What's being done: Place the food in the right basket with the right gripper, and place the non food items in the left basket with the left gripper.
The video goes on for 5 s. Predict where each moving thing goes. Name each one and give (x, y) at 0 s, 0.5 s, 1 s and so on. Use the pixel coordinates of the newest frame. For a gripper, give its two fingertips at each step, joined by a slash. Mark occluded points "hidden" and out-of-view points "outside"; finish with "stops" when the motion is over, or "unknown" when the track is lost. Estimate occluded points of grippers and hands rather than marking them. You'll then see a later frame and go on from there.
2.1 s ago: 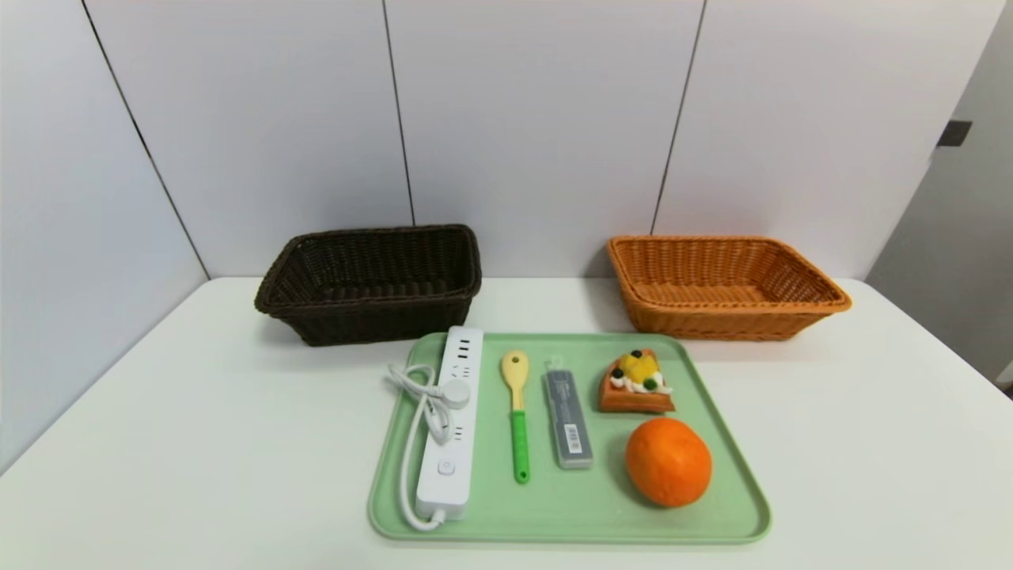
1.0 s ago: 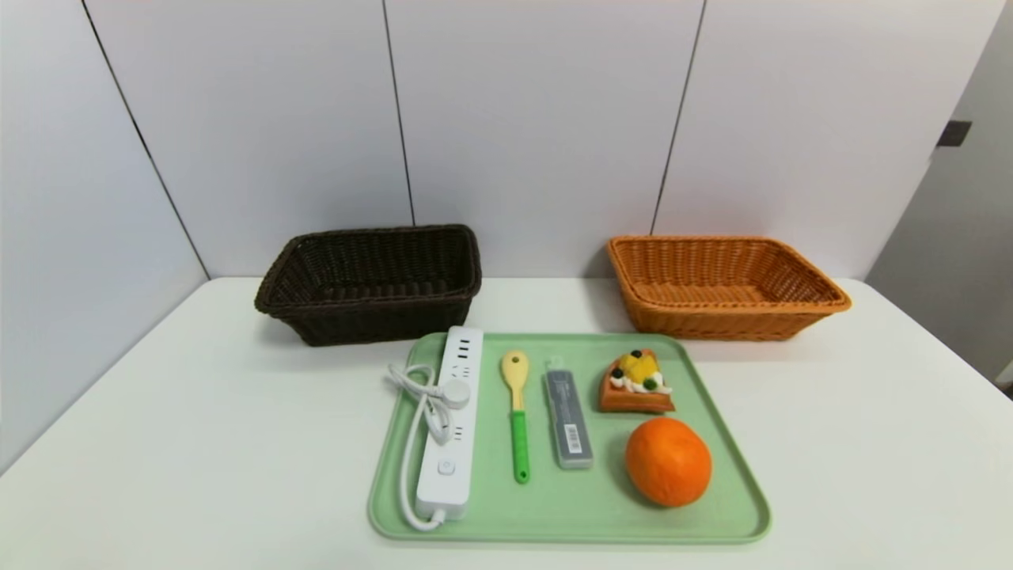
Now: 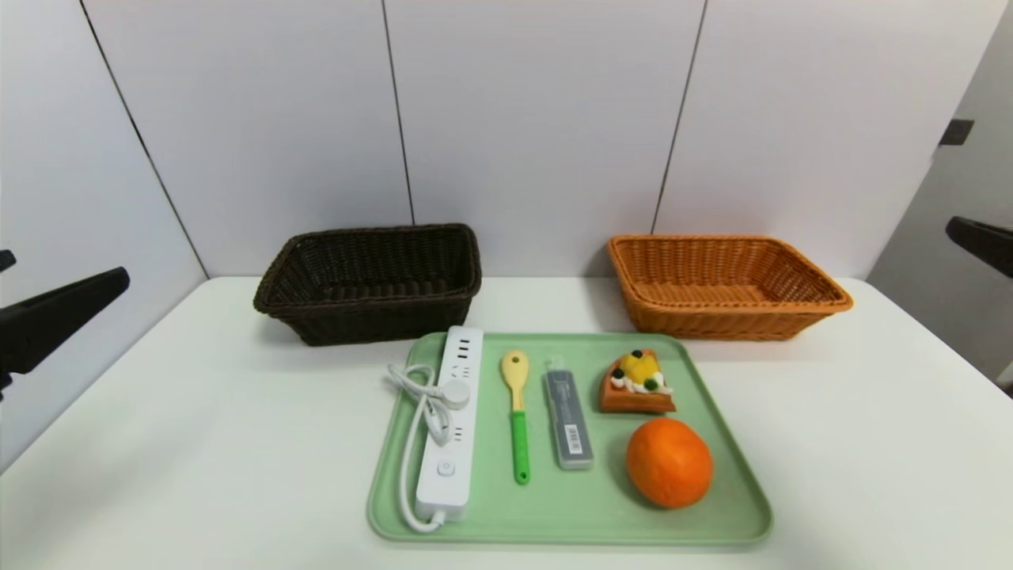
robot's left gripper: (1, 265)/(112, 276) (45, 298)/(150, 308) (44, 300)/(149, 311) (40, 303)/(145, 315) (42, 316)/(148, 329) (52, 325)/(155, 341) (54, 338)/(157, 355) (53, 341)/(157, 364) (54, 348)/(158, 372) (48, 344)/(153, 369) (41, 340)/(147, 366)
robot's right gripper: (958, 234)/outside (786, 285)/(854, 241) (718, 343)/(766, 287) (701, 431)/(728, 352) (698, 474)/(720, 391) (685, 496)/(706, 410) (684, 520)/(704, 434) (675, 522)/(697, 439) (663, 518)/(686, 437) (654, 514)/(677, 437) (661, 512)/(680, 451)

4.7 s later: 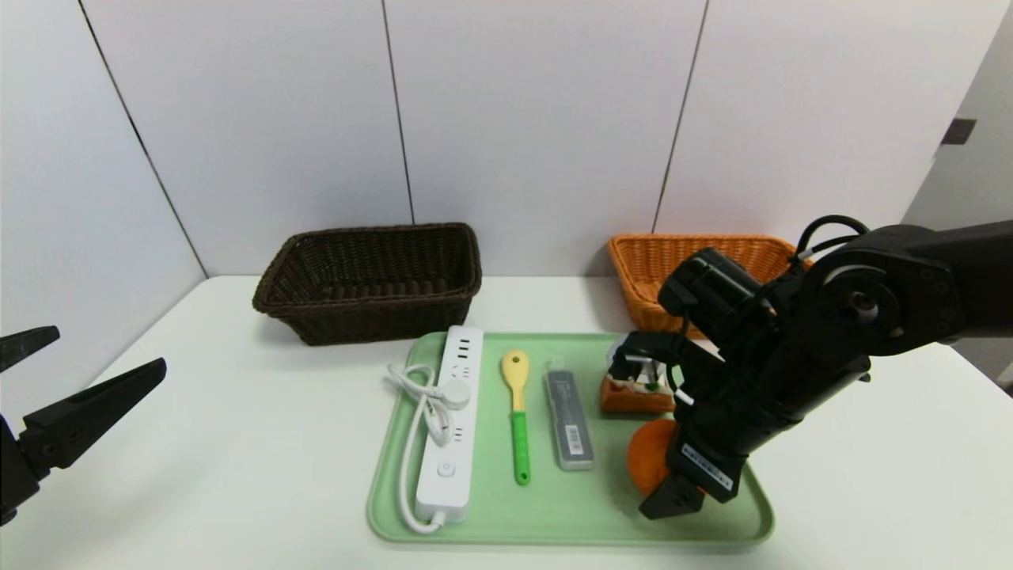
orange fruit: (669, 462) (669, 461) (672, 429) (693, 335) (757, 234) (771, 232) (782, 236) (776, 274) (770, 279) (759, 277) (749, 276)
robot's left gripper: (46, 341)/(151, 366) (39, 341)/(146, 367) (35, 341)/(141, 368) (34, 352)/(141, 380) (41, 375)/(147, 403) (38, 383)/(143, 412) (37, 384)/(143, 413) (47, 387)/(151, 414) (93, 307)/(193, 323) (120, 308)/(213, 317) (120, 306)/(213, 315)
robot's right gripper: (655, 516)/(679, 439) (662, 509)/(677, 456) (662, 497)/(678, 443) (663, 372)/(688, 324) (756, 233)/(803, 210) (763, 218)/(811, 204) (764, 254)/(809, 245) (756, 285)/(799, 279) (745, 291)/(787, 285) (735, 287)/(780, 281) (731, 273)/(786, 264)

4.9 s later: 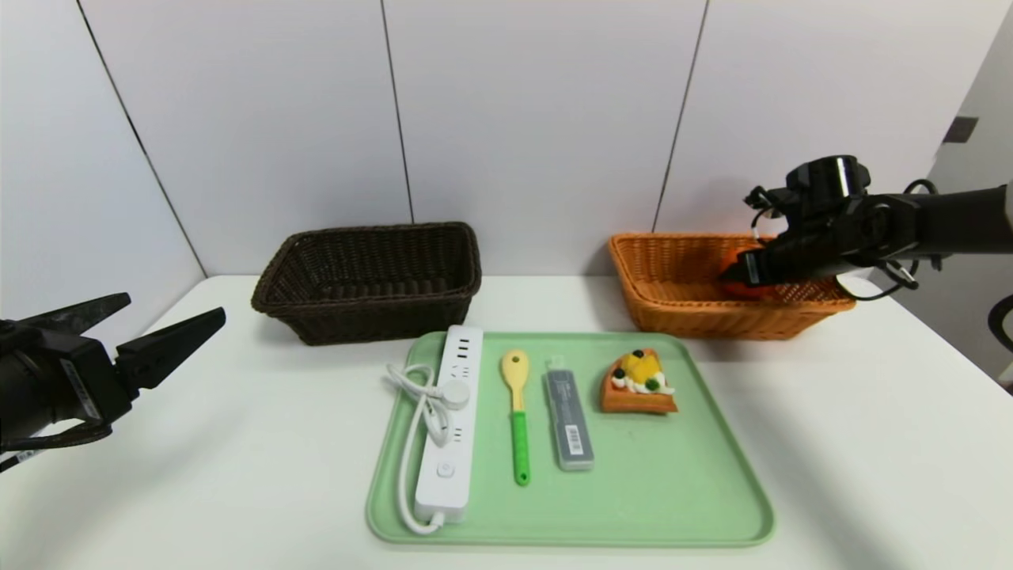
robot's right gripper: (729, 277)/(784, 269) (753, 230)/(821, 218) (671, 209)/(744, 186) (660, 334)/(710, 271) (671, 351)/(691, 280) (641, 391)/(656, 320) (652, 399)/(673, 331) (644, 411)/(664, 343) (629, 411)/(650, 347) (621, 417)/(642, 355) (614, 408)/(633, 361)

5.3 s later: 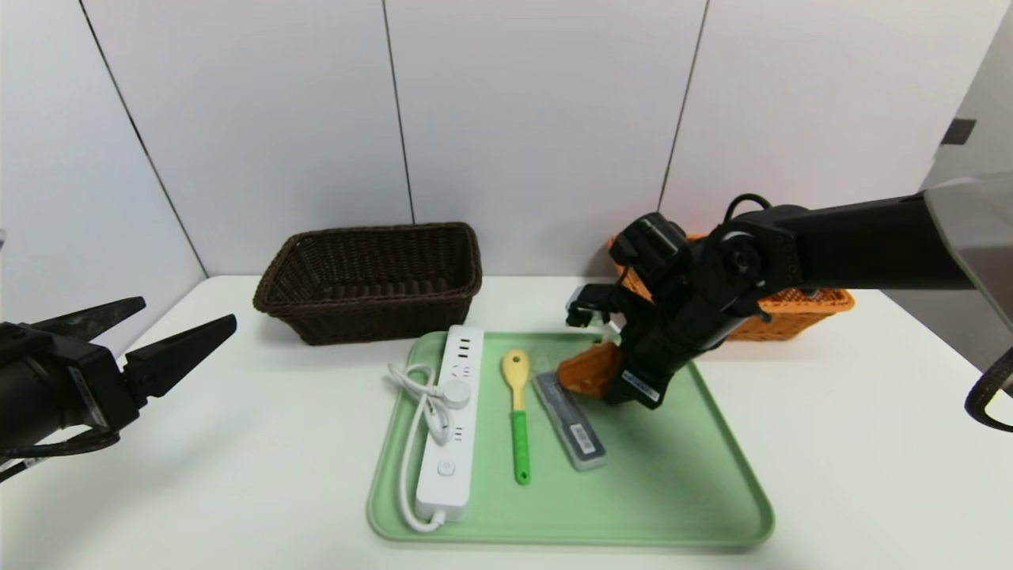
fruit-topped waffle slice: (597, 367) (596, 356) (603, 326) (632, 257) (680, 216) (701, 224) (690, 246) (679, 268) (670, 278) (667, 279) hidden
robot's right gripper: (617, 399)/(628, 373) (619, 385)/(628, 364) (628, 355)/(638, 333) (648, 283)/(663, 265) (703, 249)/(721, 235) (704, 252)/(723, 243) (691, 271)/(709, 263) (685, 284)/(707, 275) (675, 284)/(715, 266) (663, 238)/(715, 212) (575, 286)/(629, 242)

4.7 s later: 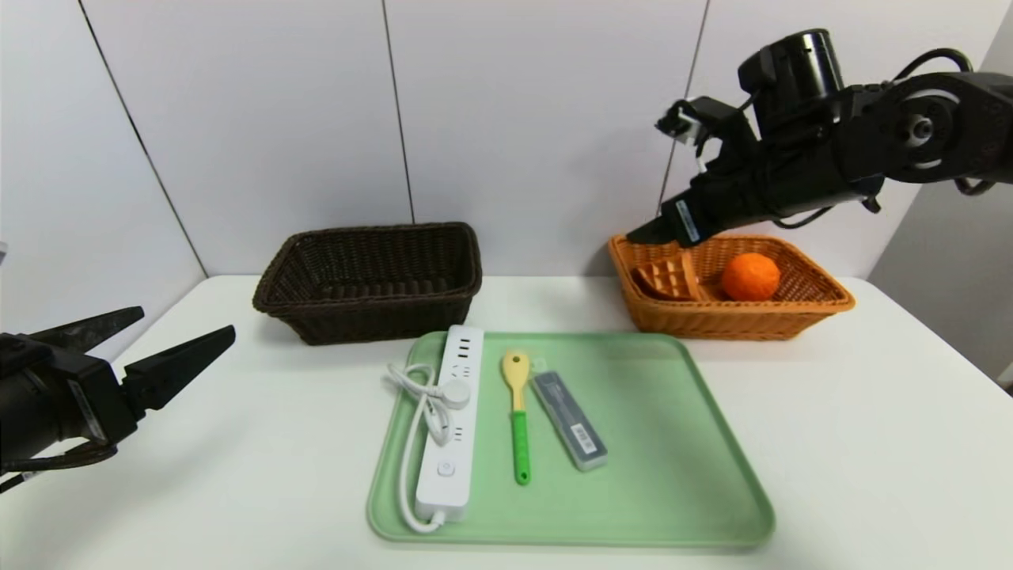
slim grey plastic case: (567, 416) (567, 416) (567, 416) (567, 416) (567, 416) (567, 416) (568, 415) (569, 414) (570, 413) (535, 348) (501, 283)
green-handled wooden spoon: (518, 412) (518, 412) (518, 412) (518, 412) (518, 412) (518, 412) (511, 411) (504, 411) stops
robot's right gripper: (630, 241)/(682, 208) (577, 317)/(631, 266) (585, 407)/(643, 345) (557, 434)/(614, 375) (545, 441)/(600, 385) (544, 447)/(601, 395) (545, 448)/(599, 398) (565, 430)/(583, 414) (568, 420)/(585, 406) (580, 382)/(599, 367) (542, 287)/(564, 274)

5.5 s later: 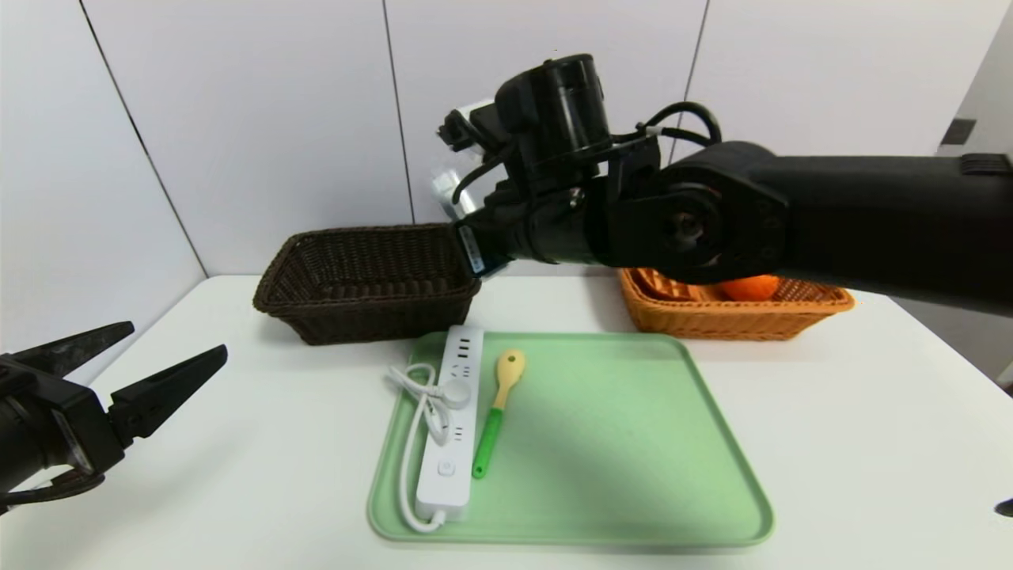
slim grey plastic case: (469, 222) (445, 207) (450, 218) (441, 218) (434, 222) (421, 256) (409, 285) stops
robot's left gripper: (123, 336)/(214, 354) (118, 359)/(210, 380) (112, 368)/(204, 390) (114, 370)/(205, 394) (113, 371)/(204, 394) (112, 371)/(204, 395) (110, 370)/(202, 393) (108, 364)/(200, 387) (105, 352)/(197, 376) (116, 356)/(205, 383) (136, 332)/(218, 362)
robot's right gripper: (461, 231)/(482, 220) (442, 209)/(462, 200) (451, 223)/(469, 214) (436, 224)/(454, 214) (424, 231)/(443, 221) (424, 239)/(449, 224) (414, 243)/(461, 217) (485, 188)/(540, 159) (652, 156)/(722, 124) (841, 147)/(946, 113) (916, 237)/outside

